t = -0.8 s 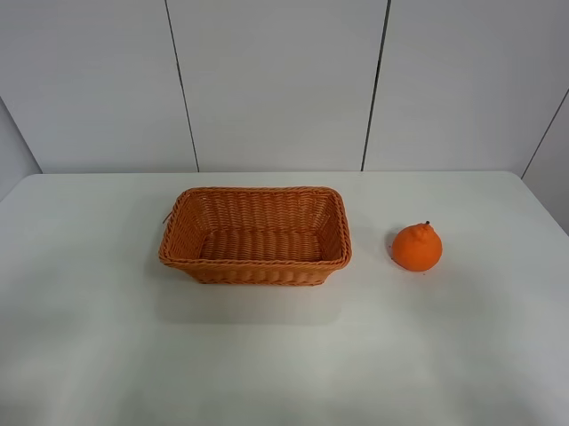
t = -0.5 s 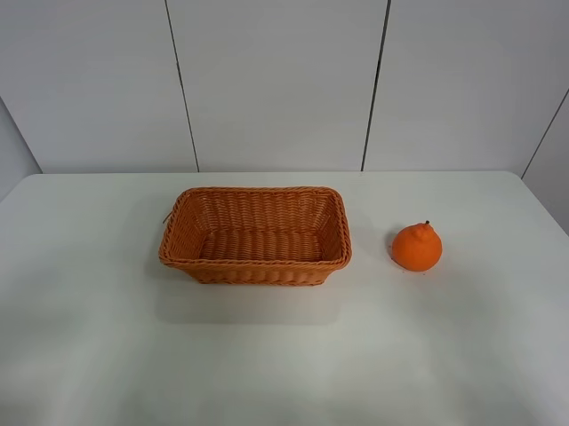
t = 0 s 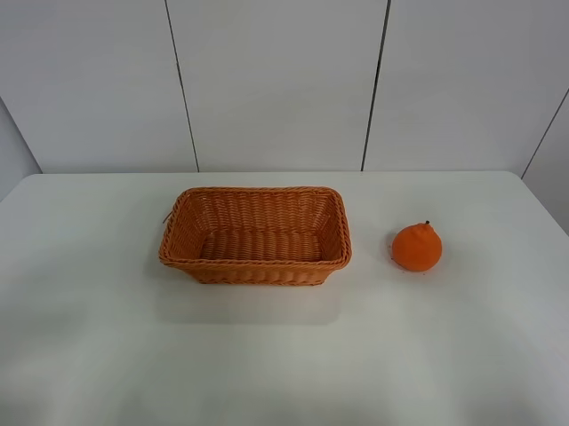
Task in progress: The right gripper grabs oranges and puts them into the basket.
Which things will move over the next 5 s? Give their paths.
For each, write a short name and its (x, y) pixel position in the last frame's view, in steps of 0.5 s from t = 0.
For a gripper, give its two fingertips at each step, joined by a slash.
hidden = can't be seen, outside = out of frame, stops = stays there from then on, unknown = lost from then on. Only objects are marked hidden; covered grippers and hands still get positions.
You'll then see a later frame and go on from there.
orange with a stem: (417, 247) (417, 247) (417, 247) (417, 247) (419, 247) (424, 211) (386, 168) (338, 173) (306, 201) (273, 230) (267, 235)
black robot gripper: outside (464, 224)/(537, 219) (429, 229)/(492, 224) (397, 235)/(449, 229) (407, 244)/(443, 232) (414, 213)/(445, 198) (376, 170)/(408, 153) (326, 163)/(361, 144) (290, 170)/(332, 150) (254, 178)/(304, 157) (300, 169)/(354, 153)

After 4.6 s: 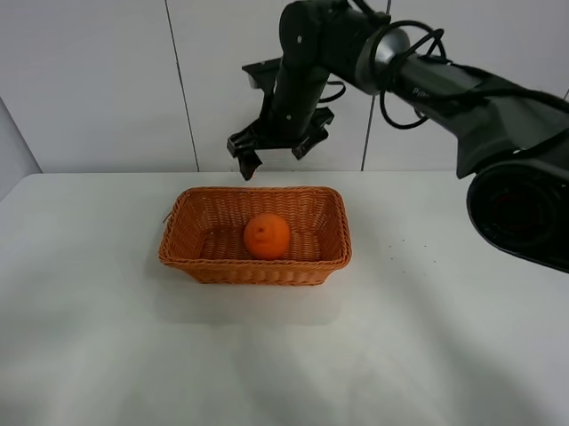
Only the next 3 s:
black robot gripper: (247, 179)/(298, 159) (313, 166)/(368, 152) (379, 153)/(439, 144) (444, 154)/(512, 150) (532, 327)/(565, 323) outside outside

